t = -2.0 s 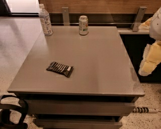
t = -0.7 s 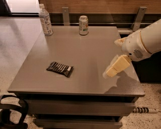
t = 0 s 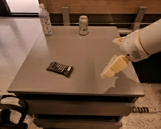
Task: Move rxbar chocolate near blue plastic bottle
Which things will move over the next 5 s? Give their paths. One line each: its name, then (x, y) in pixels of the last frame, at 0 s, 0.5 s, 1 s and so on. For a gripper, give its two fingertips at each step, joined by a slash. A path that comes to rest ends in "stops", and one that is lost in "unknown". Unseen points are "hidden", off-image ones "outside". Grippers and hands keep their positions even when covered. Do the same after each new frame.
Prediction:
robot gripper: (102, 76)/(113, 41) (92, 80)/(103, 43) (78, 79)/(91, 42) (69, 79)/(85, 46) (62, 80)/(80, 50) (57, 81)/(76, 53) (52, 83)/(72, 56) (53, 81)/(71, 58) (54, 75)/(68, 59) (56, 72)/(67, 60) (57, 70)/(66, 60)

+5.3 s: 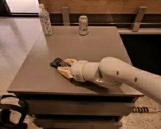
black rxbar chocolate bar: (63, 67) (63, 67) (63, 67) (63, 67) (63, 67) (62, 66) (59, 58) (55, 46) (59, 38) (65, 34) (67, 32)
robot gripper: (59, 69)/(65, 61) (59, 69)/(65, 61) (59, 69)/(65, 61) (59, 69)/(65, 61) (59, 69)/(65, 61) (57, 68)/(64, 60) (54, 60)/(60, 50) (50, 48)/(57, 39) (54, 39)/(59, 32) (60, 34)/(65, 27) (63, 32)/(68, 26)

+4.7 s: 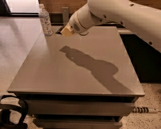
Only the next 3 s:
black rxbar chocolate bar: (66, 33) (68, 32) (67, 33) (65, 34) (64, 35) (63, 37) (63, 39)
robot gripper: (62, 33)/(66, 26) (64, 32)/(69, 26) (63, 33)/(68, 27) (62, 33)/(66, 28) (60, 34)/(65, 29) (60, 36)/(65, 32) (60, 38)/(65, 34)

